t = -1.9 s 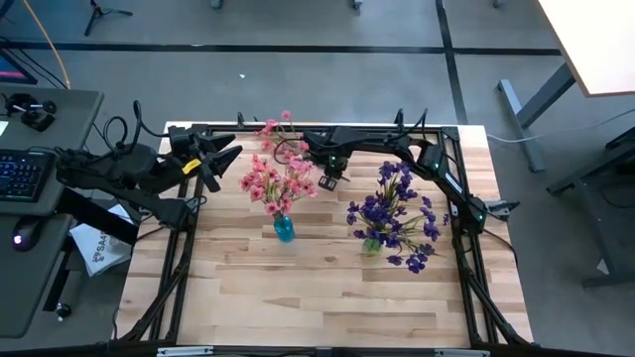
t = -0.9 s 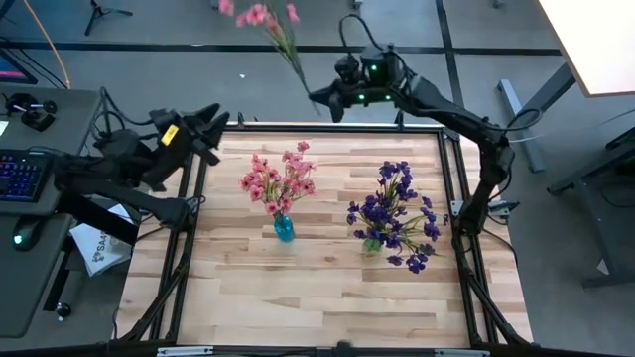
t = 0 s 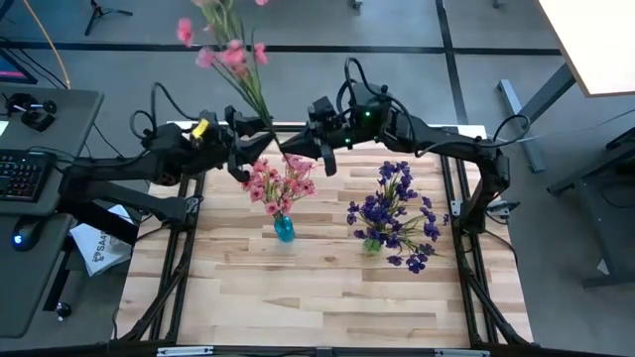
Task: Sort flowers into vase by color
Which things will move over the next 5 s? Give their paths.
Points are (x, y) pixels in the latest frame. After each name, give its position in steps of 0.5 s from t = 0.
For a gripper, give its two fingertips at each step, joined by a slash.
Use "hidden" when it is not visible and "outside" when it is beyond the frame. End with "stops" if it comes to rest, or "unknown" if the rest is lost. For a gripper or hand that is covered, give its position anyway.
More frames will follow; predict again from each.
pink flower bunch: (238, 57) (232, 57) (209, 64) (182, 97) (194, 161) (200, 203) (204, 204) (210, 206) (229, 212) (246, 205) (269, 198)
robot's left gripper: (272, 116)/(275, 130) (278, 120)/(279, 129) (269, 125)/(269, 126) (230, 160)/(230, 160) (224, 242)/(224, 242) (245, 240)/(245, 240) (248, 237)/(248, 237) (254, 226)/(254, 226) (268, 221)/(268, 221) (278, 217)/(278, 217) (287, 219)/(287, 219)
robot's right gripper: (281, 146)/(281, 146) (281, 151)/(281, 151) (283, 152)/(282, 148) (297, 116)/(294, 96) (298, 138)/(299, 121) (306, 150)/(306, 132) (295, 144)/(299, 127) stops

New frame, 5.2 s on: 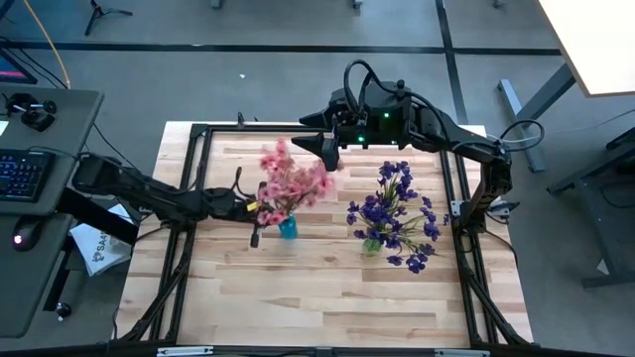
pink flower bunch: (280, 195) (286, 189) (297, 192) (309, 189) (344, 188) (362, 184) stops
pink flower bunch: (296, 181) (294, 179) (298, 178) (311, 178) (347, 183) (365, 182) stops
blue glass vase: (288, 225) (289, 224) (288, 225) (288, 224) (300, 216) (306, 208) (305, 204) (303, 206) (300, 205) stops
robot's left gripper: (290, 219)/(290, 219) (292, 220)/(292, 220) (292, 215)/(290, 225) (288, 215)/(287, 228) (285, 224)/(285, 225) (291, 220)/(292, 222) (308, 186)/(311, 199) (321, 187)/(325, 200) (316, 192)/(319, 206) (312, 198)/(314, 204) (319, 191)/(321, 198)
robot's right gripper: (293, 140)/(301, 123) (293, 142)/(300, 124) (293, 142)/(300, 124) (293, 142)/(300, 124) (291, 137)/(298, 120) (291, 141)/(297, 122) (300, 137)/(304, 117) (304, 138)/(308, 117) (304, 133)/(309, 114) stops

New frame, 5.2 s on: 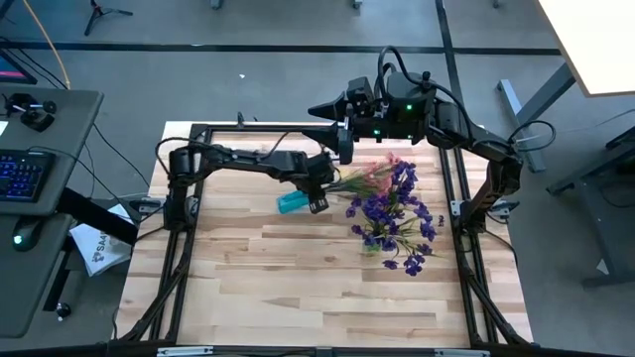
pink flower bunch: (359, 181) (343, 158) (312, 129) (256, 122) (262, 156) (276, 152) (282, 157) (289, 162) stops
pink flower bunch: (361, 179) (346, 156) (315, 126) (262, 113) (272, 143) (284, 147) (294, 153) (303, 158) stops
blue glass vase: (297, 200) (288, 198) (280, 192) (270, 181) (268, 189) (282, 197) (291, 198) (300, 200) stops
robot's left gripper: (321, 190)/(323, 195) (313, 181)/(317, 186) (299, 170)/(302, 175) (275, 162)/(279, 168) (278, 159)/(283, 165) (293, 183)/(296, 188) (304, 183)/(307, 189) (312, 183)/(316, 194) (311, 184)/(315, 196) (298, 183)/(302, 196) (281, 189)/(284, 204)
robot's right gripper: (303, 131)/(309, 113) (303, 128)/(309, 110) (303, 123)/(308, 103) (311, 110)/(315, 87) (310, 115)/(315, 91) (310, 118)/(315, 95) (310, 123)/(314, 101) (309, 124)/(314, 102) (309, 125)/(314, 103) (310, 126)/(314, 105) (319, 136)/(322, 113)

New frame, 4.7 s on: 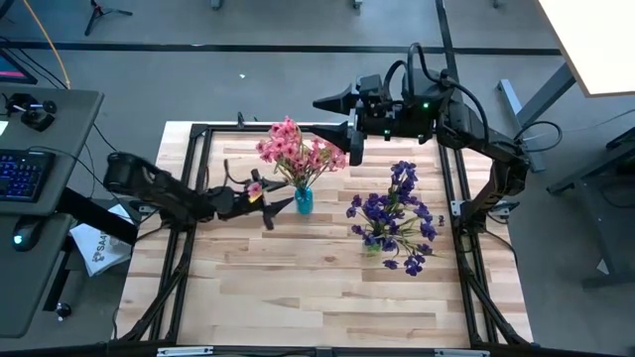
robot's left gripper: (291, 185)/(295, 198) (276, 188)/(279, 202) (265, 178)/(266, 191) (256, 165)/(258, 177) (242, 147)/(244, 160) (240, 149)/(243, 157) (253, 172)/(253, 172) (256, 185)/(256, 185) stops
robot's right gripper: (310, 127)/(314, 106) (333, 141)/(336, 118) (380, 153)/(382, 131) (416, 160)/(422, 140) (440, 170)/(444, 160) (431, 180)/(434, 172) (434, 179)/(434, 179) (434, 179)/(434, 179) (434, 179)/(434, 179) (414, 191)/(414, 191) (408, 196)/(408, 196)

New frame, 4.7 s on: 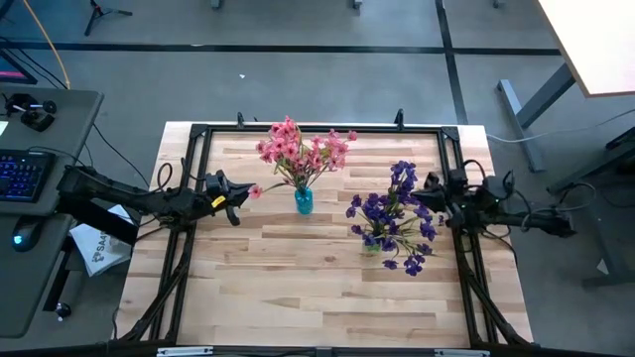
robot's left gripper: (257, 186)/(257, 186) (257, 186)/(257, 186) (257, 186)/(257, 186) (257, 186)/(257, 186) (244, 180)/(244, 180) (234, 173)/(234, 173) (242, 181)/(242, 181) (249, 205)/(249, 205) stops
robot's right gripper: (409, 195)/(409, 195) (408, 200)/(408, 200) (399, 207)/(399, 207) stops

